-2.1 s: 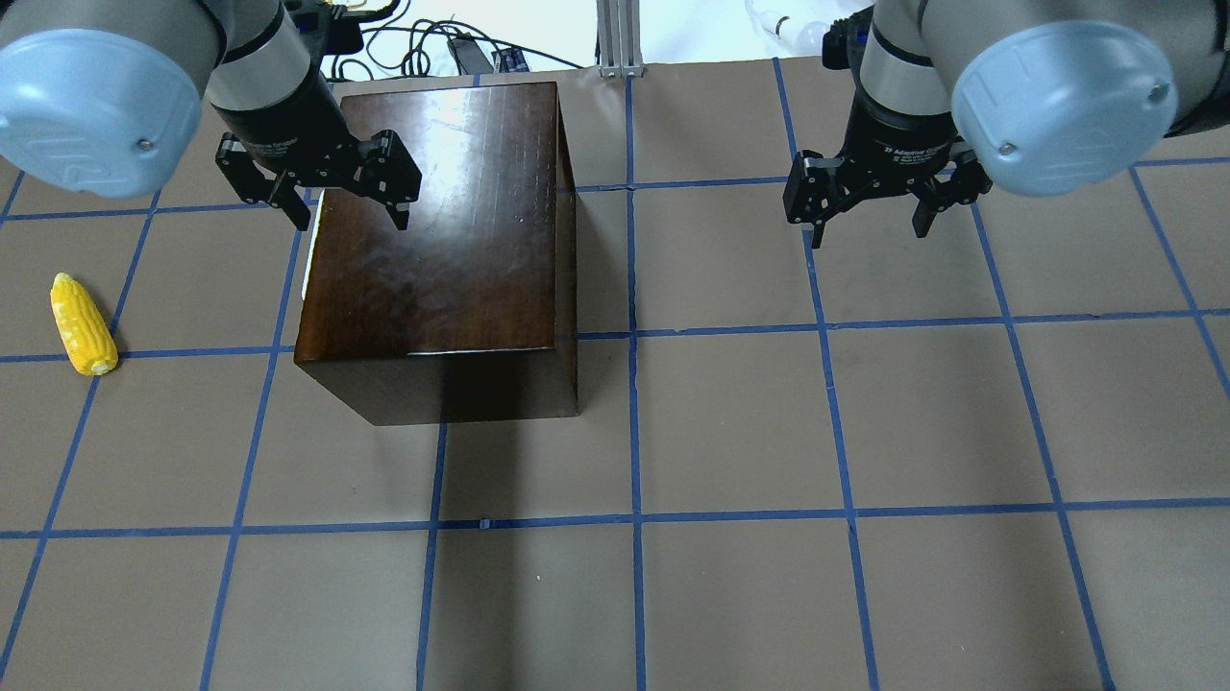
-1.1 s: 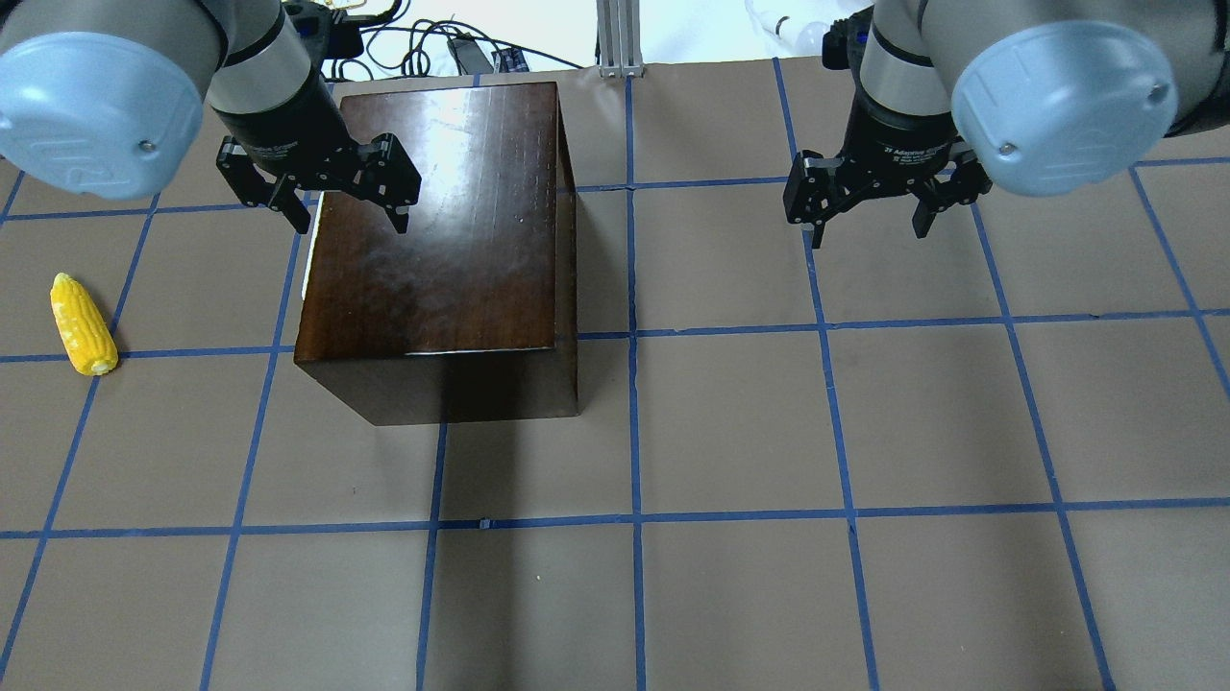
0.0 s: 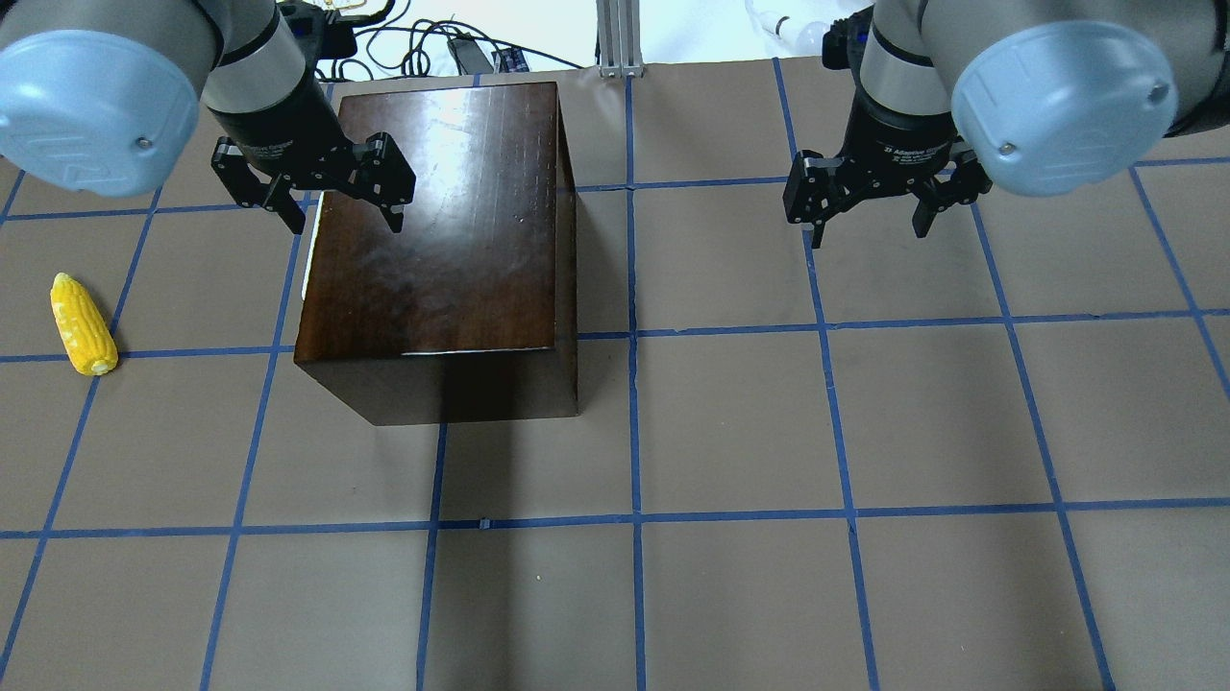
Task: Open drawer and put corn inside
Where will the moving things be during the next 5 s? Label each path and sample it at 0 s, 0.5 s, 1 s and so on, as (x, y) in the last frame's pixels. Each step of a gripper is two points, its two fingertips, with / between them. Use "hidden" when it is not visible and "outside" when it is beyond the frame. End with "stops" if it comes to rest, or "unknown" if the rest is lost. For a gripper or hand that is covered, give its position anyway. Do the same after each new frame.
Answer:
robot's left gripper: (307, 227)/(396, 225) (301, 219)/(391, 216) (257, 212)/(348, 204) (193, 208)/(278, 198) (142, 215)/(217, 208) (192, 219)/(254, 209) (229, 231)/(284, 217) (253, 241)/(304, 224) (270, 247)/(318, 229) (279, 257)/(326, 238) (289, 267)/(334, 246)

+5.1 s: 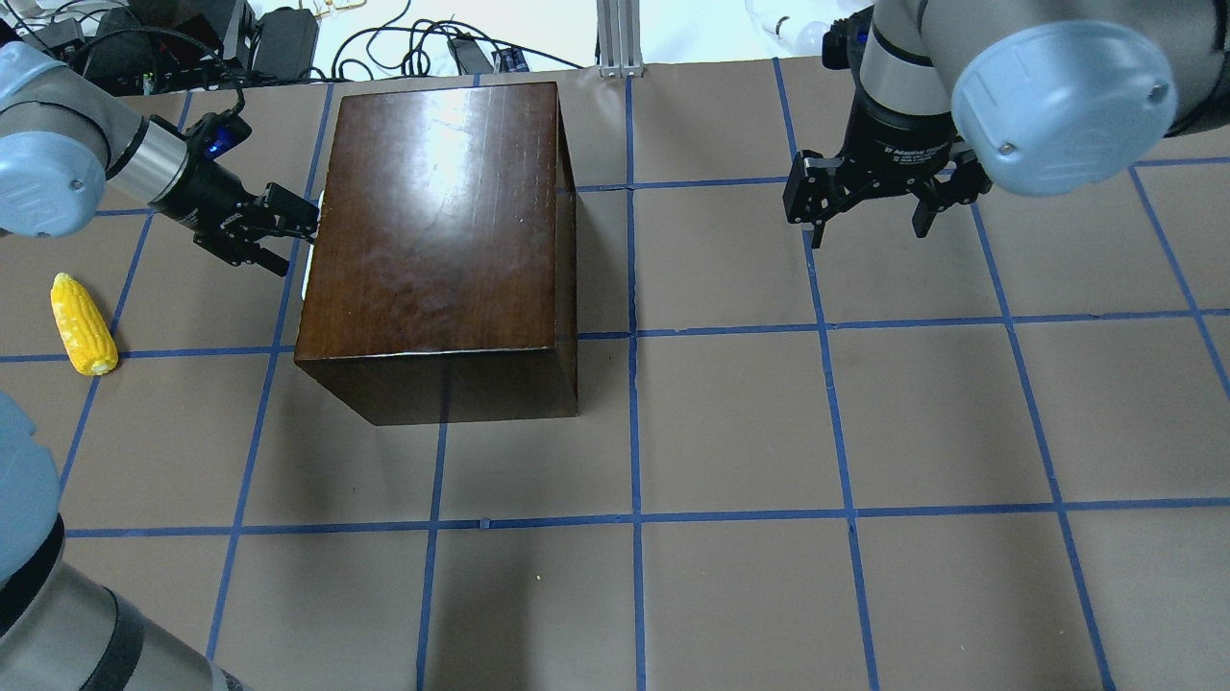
wooden drawer with white handle: (381, 251) (381, 251) (376, 251) (370, 252) (357, 253) (341, 254) (334, 255) (327, 255) (324, 255) (319, 255) (305, 255)
robot's left gripper: (291, 270)/(336, 250) (295, 278)/(339, 258) (291, 275)/(335, 256) (277, 274)/(320, 256) (262, 278)/(306, 261) (241, 275)/(285, 259) (231, 272)/(275, 259) (223, 270)/(268, 257) (219, 268)/(264, 257) (215, 268)/(260, 261) (198, 259)/(244, 254)

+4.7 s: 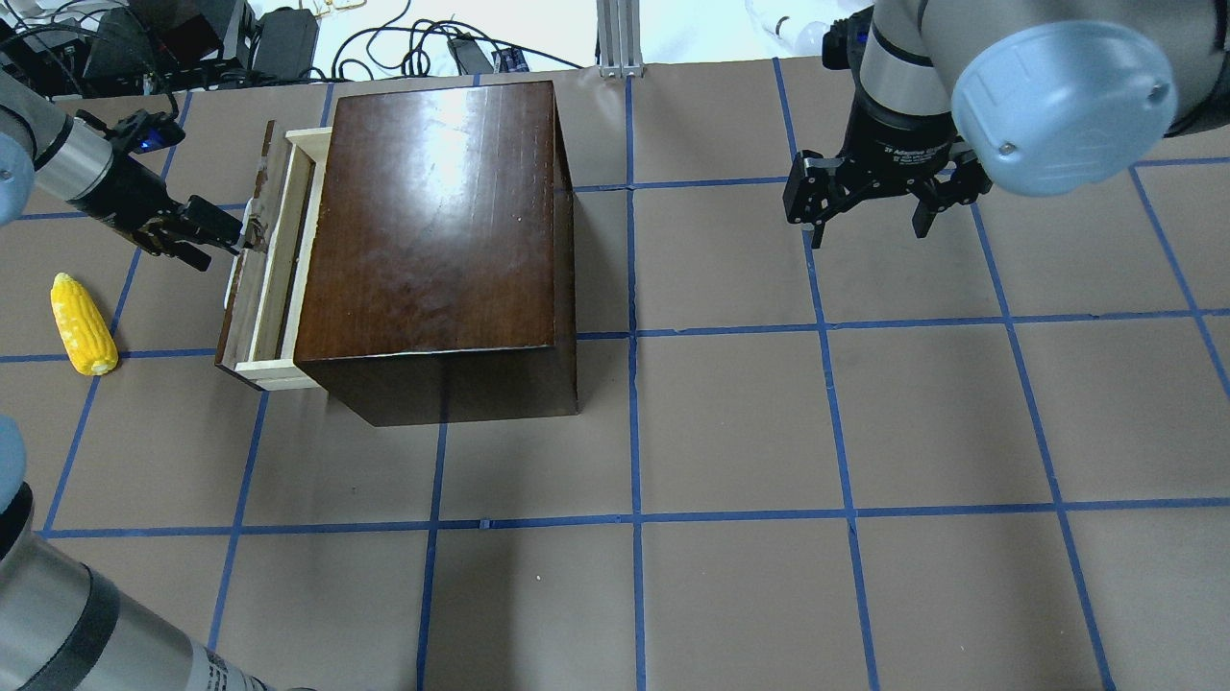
yellow corn cob: (83, 324) (83, 324) (83, 324) (83, 324) (83, 324) (83, 324) (83, 324) (83, 324) (83, 324) (73, 298) (64, 273)
wooden drawer with white handle: (315, 255) (299, 255) (285, 257) stops
robot's left gripper: (211, 266)/(257, 259) (187, 261)/(233, 256) (169, 257)/(215, 254) (150, 252)/(199, 245) (66, 235)/(123, 216) (32, 246)/(93, 220) (34, 293)/(98, 263) (40, 332)/(106, 299) (57, 344)/(120, 312) (81, 341)/(113, 326) (70, 316)/(100, 303)

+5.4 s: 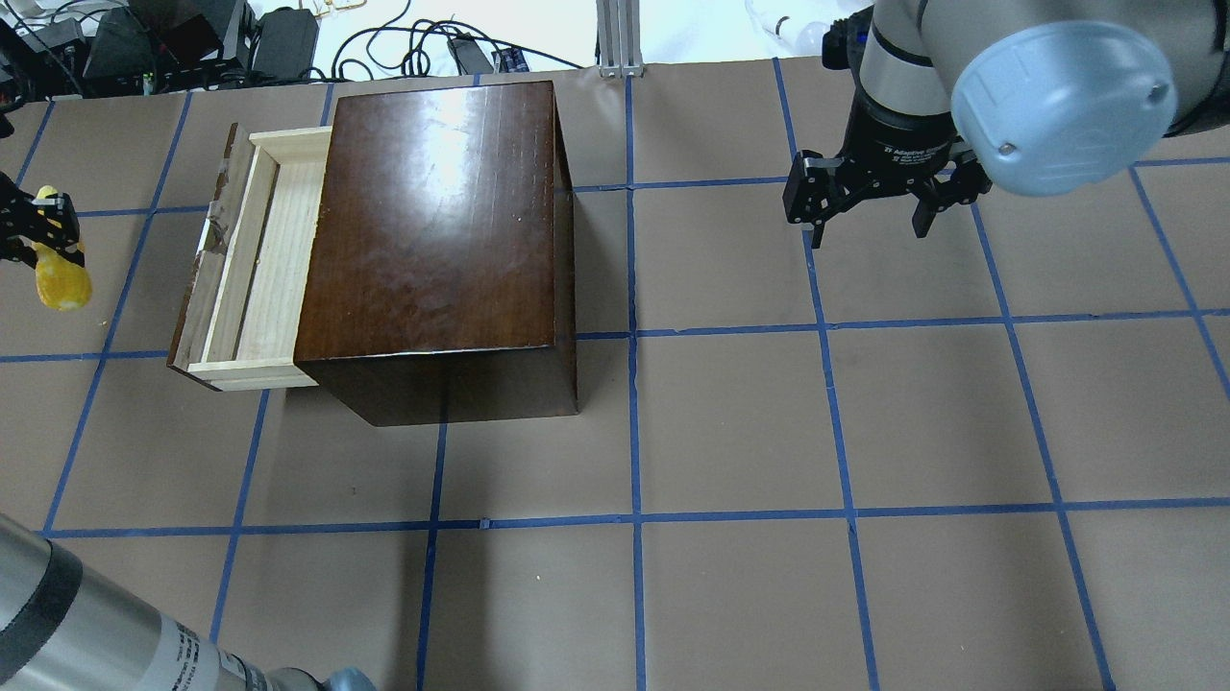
yellow corn cob: (58, 253) (97, 199) (141, 149) (205, 182) (250, 218) (262, 237) (271, 256) stops
robot's left gripper: (50, 271)/(81, 262) (40, 205)/(63, 202) (133, 168)/(156, 169) (215, 202)/(236, 203) (245, 237)/(262, 237) (256, 251)/(274, 252) (247, 252)/(295, 253) (215, 214)/(283, 217) (220, 161)/(300, 161) (297, 163)/(386, 158) (322, 222)/(411, 218)

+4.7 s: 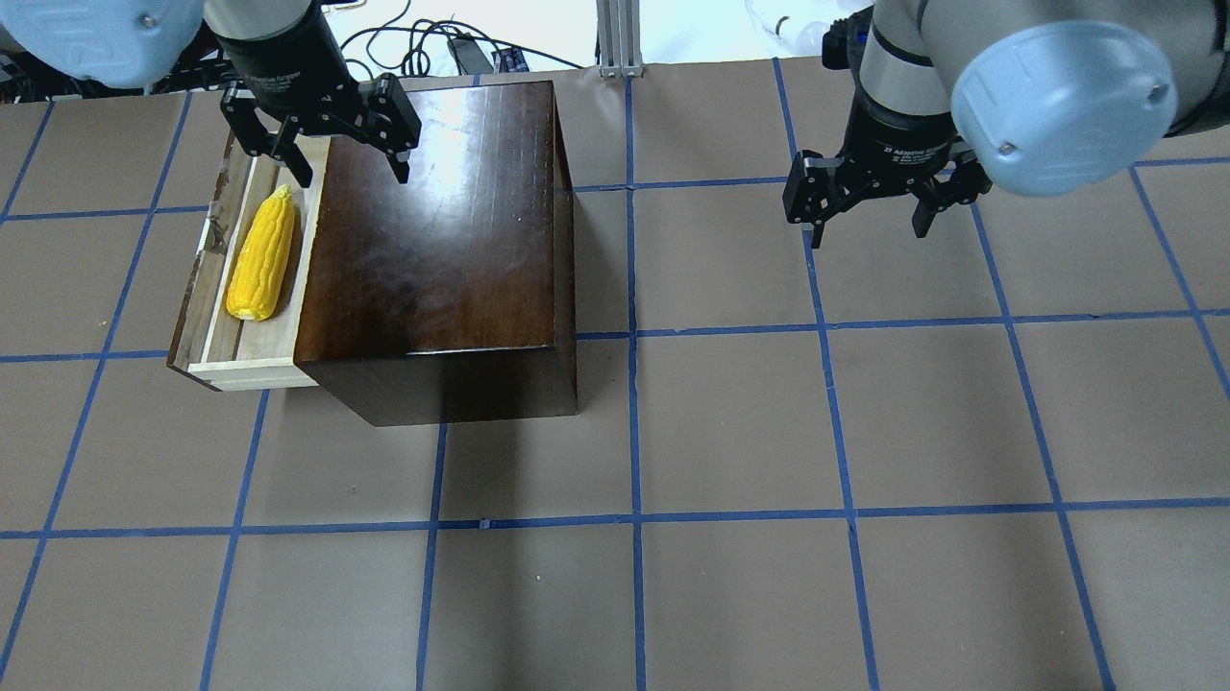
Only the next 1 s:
robot's left gripper: (314, 184)/(402, 180) (319, 240)/(409, 236) (302, 252)/(395, 247)

